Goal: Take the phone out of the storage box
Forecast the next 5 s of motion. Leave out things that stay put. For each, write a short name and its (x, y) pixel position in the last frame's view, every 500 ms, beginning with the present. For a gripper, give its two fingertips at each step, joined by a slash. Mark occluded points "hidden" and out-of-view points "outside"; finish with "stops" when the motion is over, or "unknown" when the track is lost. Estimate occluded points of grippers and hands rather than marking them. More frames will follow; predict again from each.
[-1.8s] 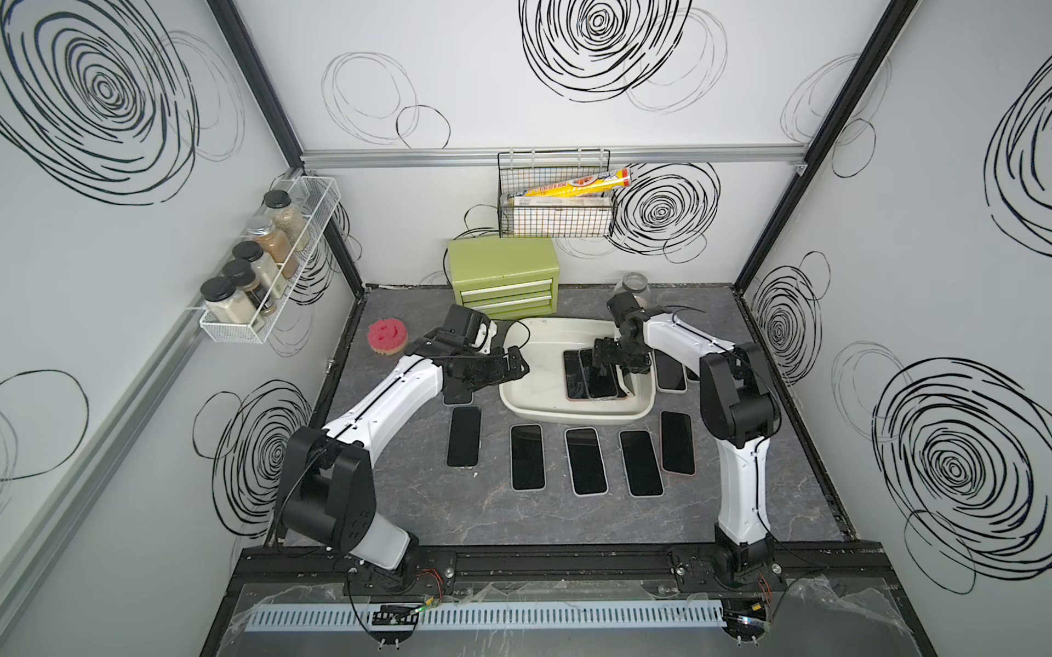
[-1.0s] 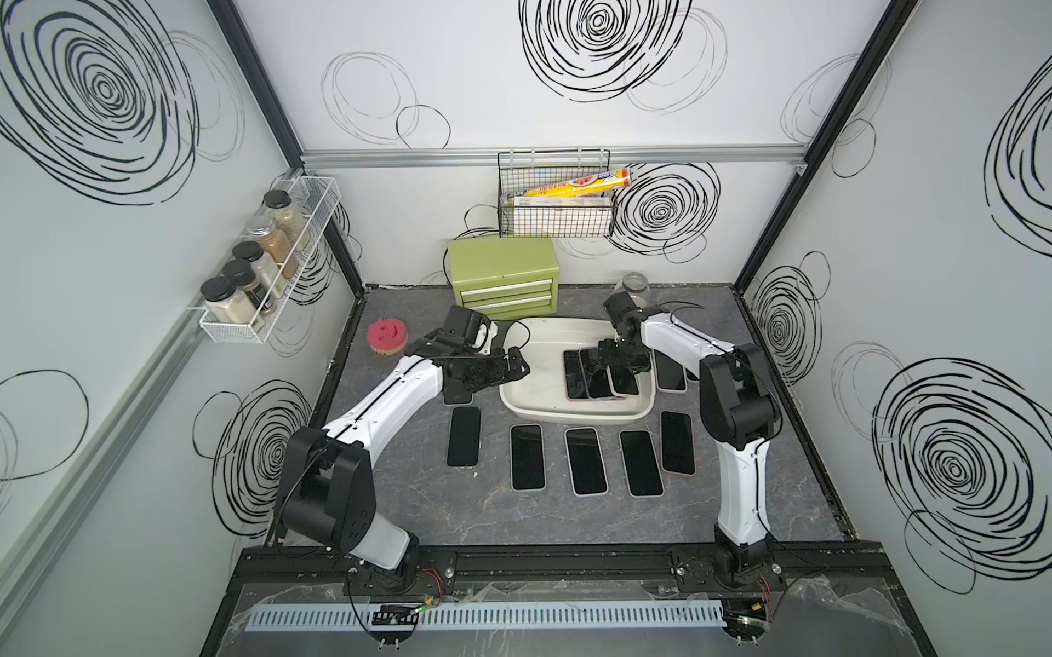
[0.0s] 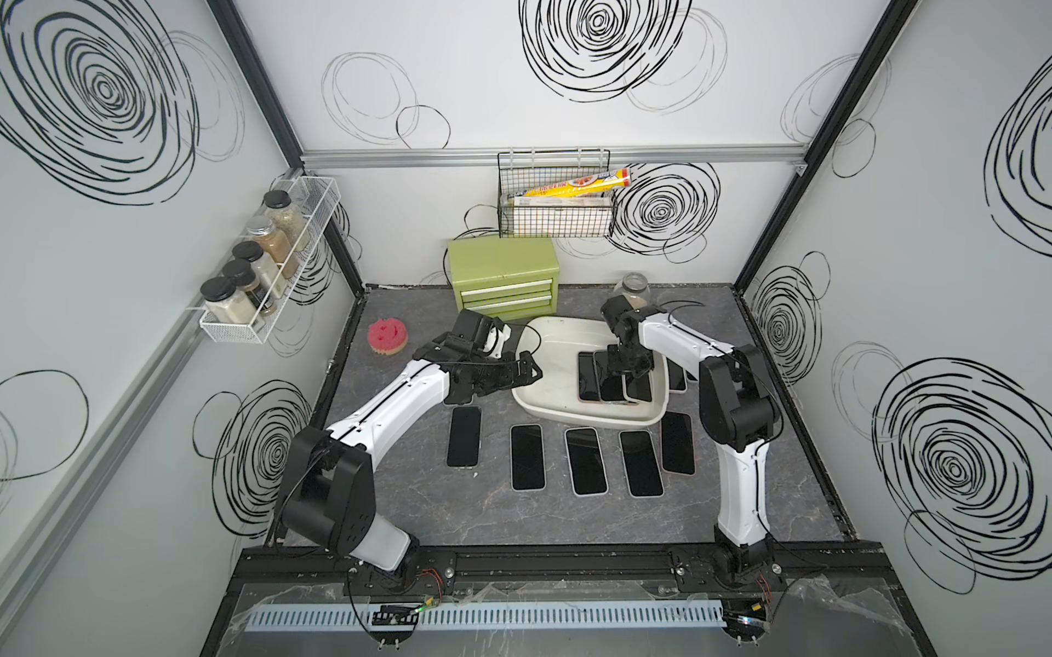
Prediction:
robot's left gripper: (507, 384)/(541, 375) (551, 389)/(584, 386) (558, 393)/(591, 388) (553, 390)/(586, 385) (542, 395)/(574, 390) (532, 395)/(563, 388) stops
robot's right gripper: (623, 373)/(638, 372) (632, 368)/(639, 368) (630, 370)/(634, 370) (624, 370)/(625, 370) (613, 375)/(650, 374) (619, 386)/(655, 382) (625, 385)/(659, 379) (625, 381)/(658, 372) (642, 387)/(672, 377) (657, 393)/(669, 389) (652, 377)/(656, 376)

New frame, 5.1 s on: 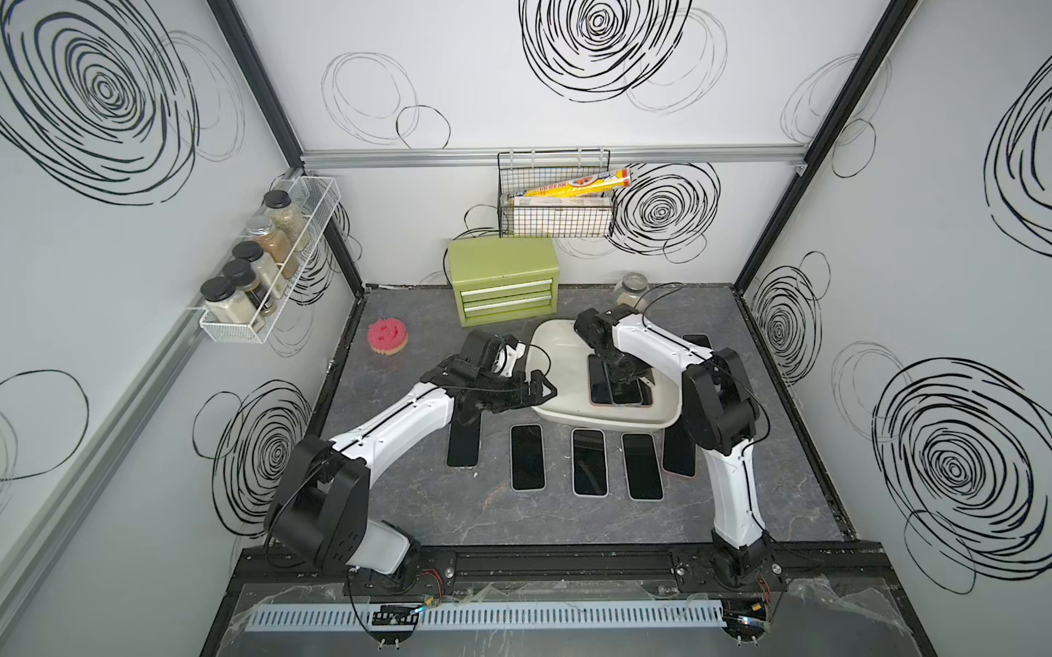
robot's right gripper: (645, 374)/(649, 372) (630, 385)/(634, 383) (606, 391)/(638, 382) (595, 377)/(634, 379) (600, 374)/(638, 373) (603, 375)/(641, 371) (606, 378)/(636, 375) (609, 377)/(638, 374) (612, 375)/(641, 372) (609, 380)/(642, 377) (611, 383)/(644, 380)

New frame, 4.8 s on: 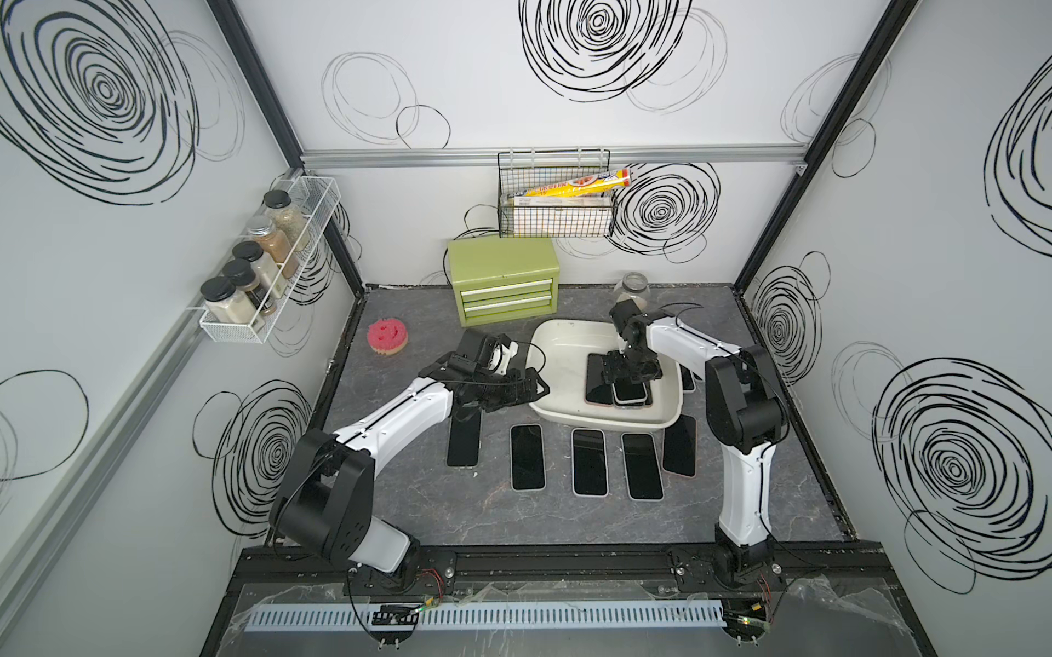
white-edged black phone: (628, 376) (630, 378) (630, 379) (632, 378) (633, 371) (624, 354) (617, 349) (615, 354) (613, 357) (611, 357) (603, 350)
robot's left gripper: (517, 399)/(549, 391) (519, 401)/(552, 393) (520, 402)/(553, 394) (520, 402)/(553, 394) (524, 402)/(556, 395) (566, 382)/(593, 376) (587, 380)/(614, 376) (596, 374)/(624, 369) (606, 373)/(627, 369) (611, 372)/(614, 371) (606, 371)/(610, 370)
robot's right gripper: (610, 381)/(644, 378) (612, 383)/(644, 380) (616, 379)/(650, 376) (620, 384)/(649, 381) (621, 381)/(649, 378) (611, 349)/(640, 351) (601, 352)/(629, 358) (598, 354)/(625, 362) stops

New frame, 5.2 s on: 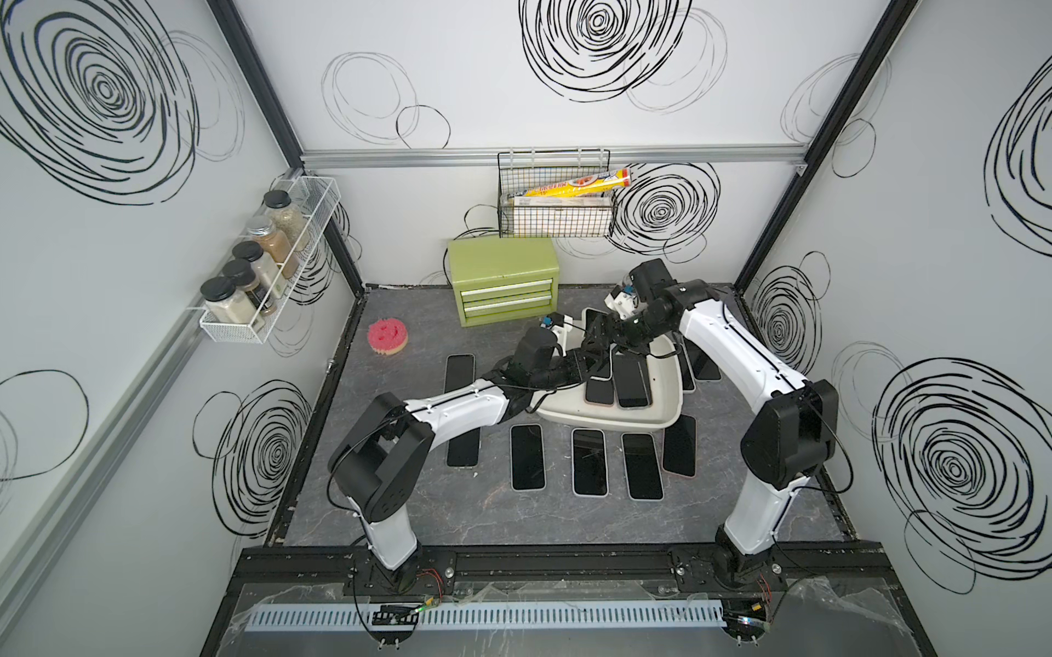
white-edged black phone: (597, 343) (577, 355) (508, 334) (496, 360) (504, 377) stops
robot's left gripper: (597, 362)/(601, 361) (576, 372)/(580, 371) (503, 346)/(506, 343) (495, 378)/(499, 377) (504, 394)/(508, 392) (507, 394)/(513, 391) (499, 395)/(518, 386) (485, 390)/(512, 378) (487, 348)/(519, 339) (499, 356)/(531, 348) (498, 363)/(530, 355)
robot's right gripper: (586, 347)/(611, 355) (585, 324)/(611, 337) (597, 317)/(623, 330) (600, 322)/(628, 332) (601, 332)/(629, 340) (602, 336)/(629, 345) (602, 344)/(630, 353) (606, 349)/(635, 356) (622, 358)/(655, 361) (611, 371)/(649, 367) (614, 380)/(651, 376)

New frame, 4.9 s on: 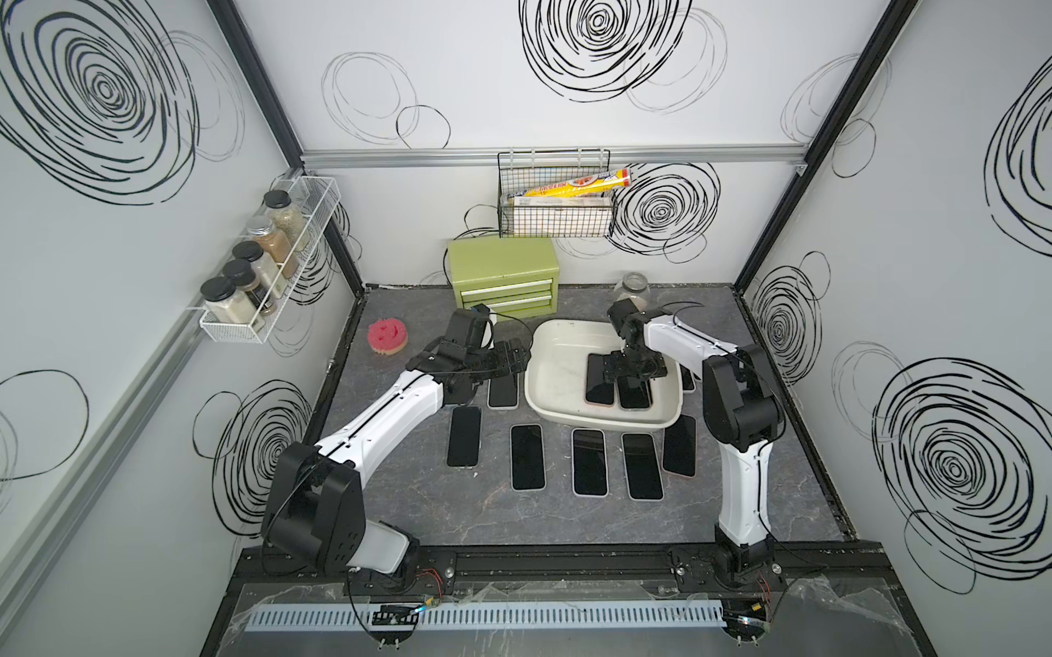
black phone: (633, 383) (633, 383) (633, 370) (620, 360) (602, 351) (598, 366) (596, 377) (593, 383) (568, 371) (529, 348) (473, 344)
robot's left gripper: (498, 363)/(530, 355) (498, 364)/(529, 356) (504, 366)/(535, 358) (563, 376)/(591, 377) (578, 388)/(608, 387) (586, 378)/(614, 376) (590, 373)/(598, 373) (588, 377)/(593, 376) (571, 376)/(576, 376) (521, 349)/(525, 348) (460, 344)/(464, 342)
robot's right gripper: (614, 380)/(651, 376) (616, 380)/(645, 377) (616, 364)/(645, 361) (603, 354)/(632, 353) (589, 353)/(616, 356) (581, 354)/(607, 358) (579, 360)/(603, 366) (581, 365)/(595, 368) (583, 331)/(607, 339) (595, 335)/(619, 344) (594, 335)/(618, 343)

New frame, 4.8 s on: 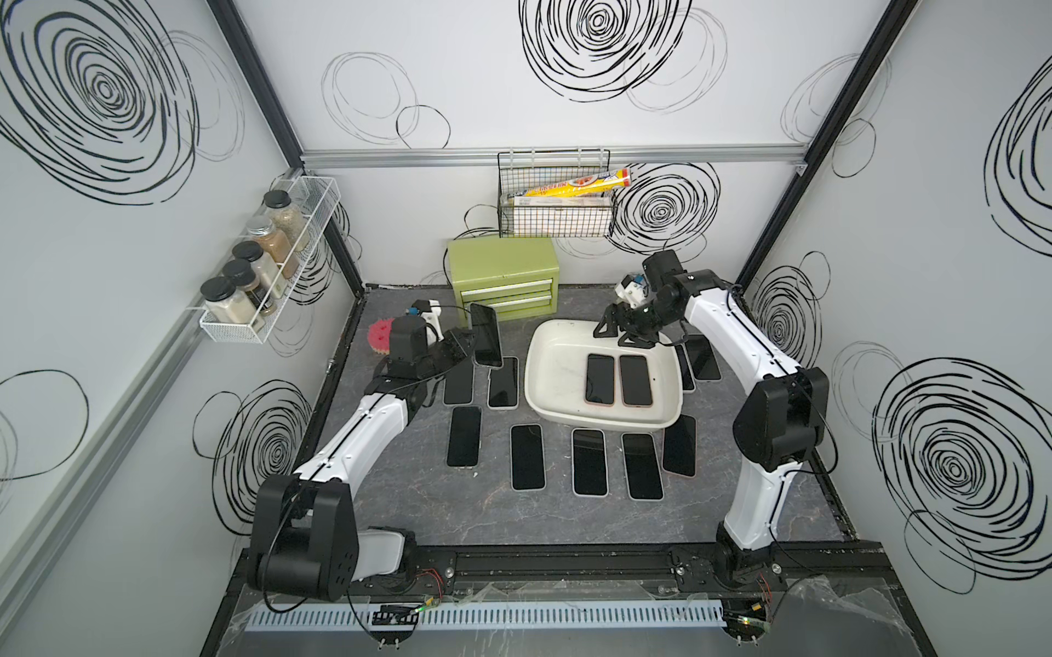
black phone: (485, 335) (455, 358) (427, 378) (424, 380) (421, 383) stops
robot's left gripper: (477, 337)/(480, 334) (439, 358)/(443, 355) (418, 379)/(422, 376) (412, 380)/(417, 378) (412, 382)/(417, 379) (412, 379)/(417, 376) (399, 391)/(415, 384) (386, 382)/(411, 372) (482, 355)/(510, 353) (501, 357)/(529, 355) (507, 359)/(534, 357)
robot's right gripper: (595, 334)/(618, 343) (593, 341)/(616, 349) (590, 349)/(612, 357) (589, 351)/(609, 359) (584, 355)/(604, 361) (583, 357)/(603, 362) (582, 358)/(603, 364) (590, 359)/(619, 363) (619, 380)/(658, 378) stops

